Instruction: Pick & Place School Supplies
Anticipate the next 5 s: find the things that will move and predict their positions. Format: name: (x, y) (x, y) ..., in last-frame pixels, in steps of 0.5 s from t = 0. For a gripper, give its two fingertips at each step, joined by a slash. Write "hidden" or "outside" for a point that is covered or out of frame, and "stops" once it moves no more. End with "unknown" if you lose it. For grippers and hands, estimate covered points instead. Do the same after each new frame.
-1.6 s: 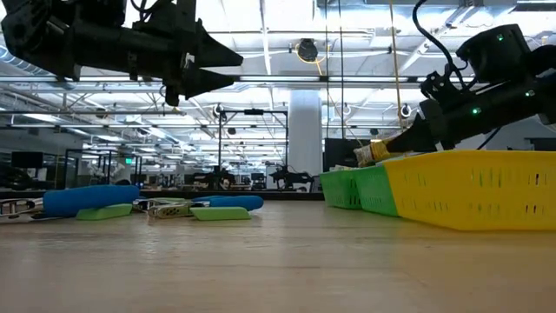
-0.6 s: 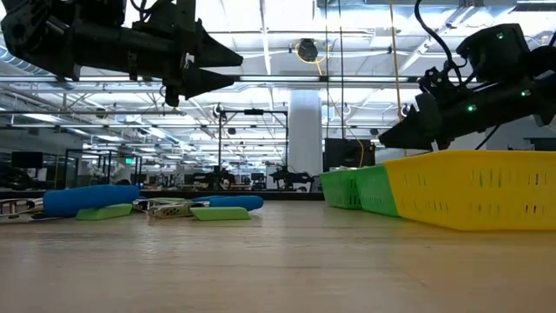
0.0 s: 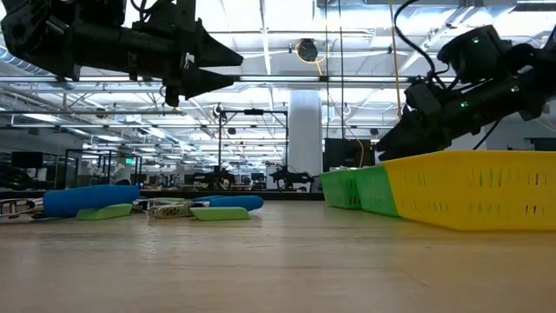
robot's right gripper: (371, 163)/(376, 171) (373, 170)/(378, 177) (362, 146)/(366, 154) (361, 126)/(360, 134) (378, 160)/(388, 160) (387, 171)/(397, 170) (389, 173)/(399, 172) (386, 176)/(397, 178) (390, 180)/(401, 180) (392, 180)/(403, 181) (388, 158)/(398, 162)

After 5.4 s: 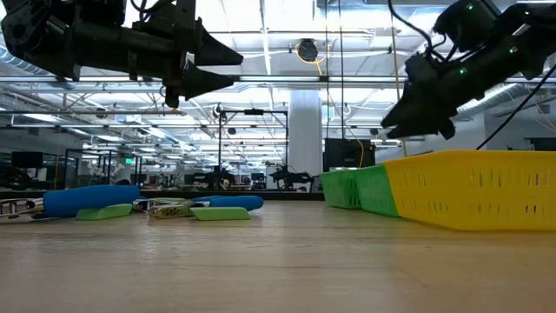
robot's right gripper: (378, 139)/(385, 148) (367, 55)/(364, 73) outside/(401, 24) outside outside outside outside outside outside (509, 14)/(463, 41) (463, 47)/(435, 65)

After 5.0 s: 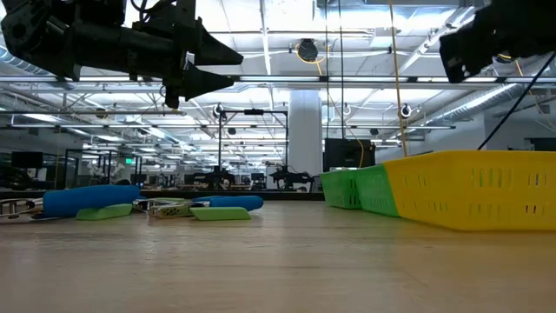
robot's left gripper: (234, 80)/(243, 59) (234, 80)/(243, 59) (234, 80)/(243, 59) (234, 80)/(243, 59) (234, 79)/(243, 59) (234, 79)/(243, 59) (233, 81)/(244, 67) (243, 82)/(250, 61) (226, 109)/(237, 102) (202, 164)/(220, 167) (159, 174)/(163, 185)
robot's right gripper: (463, 47)/(435, 65) (467, 44)/(442, 62) (473, 35)/(447, 54) (473, 29)/(447, 49) (473, 28)/(446, 46) (473, 29)/(446, 47) (472, 29)/(446, 47) (473, 29)/(446, 47) (472, 26)/(446, 43) (453, 34)/(433, 49) (453, 43)/(434, 58)

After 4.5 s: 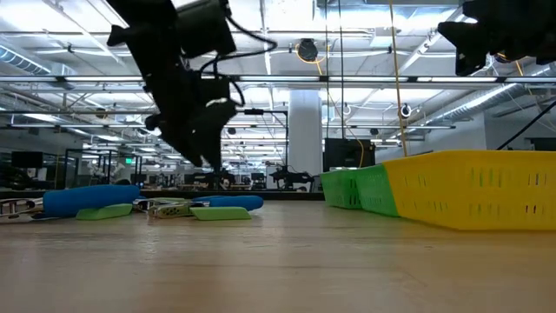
green eraser: (169, 203) (169, 203) (169, 203) (169, 202) (171, 202) (174, 202) (225, 147) (279, 93) (308, 78) (316, 77) (317, 77)
robot's left gripper: (202, 164)/(220, 167) (159, 174)/(163, 185) (167, 184)/(161, 192) (160, 209)/(151, 216) (155, 212)/(153, 214) (164, 209)/(163, 212) (211, 157)/(210, 162) (275, 88)/(275, 95) (302, 74)/(302, 82) (312, 75)/(312, 83) (311, 75)/(311, 83)
robot's right gripper: (453, 34)/(433, 49) (453, 43)/(434, 58) (454, 42)/(434, 57) (469, 25)/(444, 43) (469, 25)/(444, 43) (469, 26)/(444, 45) (457, 39)/(436, 56) (405, 88)/(402, 98) (359, 93)/(363, 104) (320, 85)/(327, 105) (314, 85)/(319, 101)

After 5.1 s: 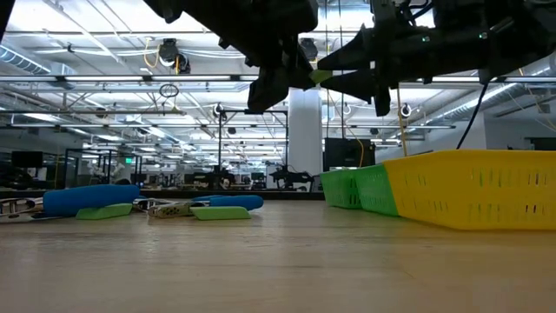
green eraser: (317, 77) (319, 75) (330, 79) (375, 106) (412, 130) (418, 144) (420, 153) hidden hidden hidden hidden
robot's left gripper: (311, 75)/(311, 83) (311, 75)/(311, 83) (312, 64)/(317, 76) (322, 76)/(328, 82) (346, 67)/(350, 64) (326, 79)/(326, 79) (324, 82)/(325, 80) (318, 109)/(318, 109) (253, 156)/(272, 156) (228, 184)/(252, 184) (224, 205)/(246, 209)
robot's right gripper: (314, 86)/(318, 101) (315, 93)/(317, 97) (320, 89)/(320, 91) (380, 97)/(380, 99) (418, 144)/(416, 145) (419, 163)/(417, 163) (423, 167)/(417, 168) (409, 128)/(400, 134) (412, 109)/(401, 115) (412, 105)/(401, 113) (412, 102)/(401, 110)

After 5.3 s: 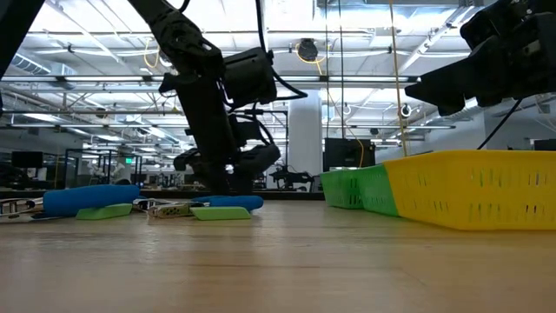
green eraser: hidden hidden hidden hidden hidden hidden (269, 150) (292, 107) (308, 78) stops
robot's left gripper: (221, 208)/(237, 211) (227, 209)/(233, 212) (264, 162)/(264, 164) (246, 165)/(254, 168) (235, 197)/(245, 203) (233, 212)/(239, 215) (243, 193)/(244, 195) (300, 94)/(300, 101) (310, 71)/(311, 77) stops
robot's right gripper: (412, 102)/(401, 110) (412, 104)/(401, 112) (412, 104)/(401, 112) (412, 103)/(401, 112) (412, 105)/(401, 113) (412, 104)/(401, 113) (412, 105)/(401, 113) (392, 102)/(388, 114) (330, 83)/(333, 104) (303, 80)/(306, 99) (303, 86)/(304, 93)

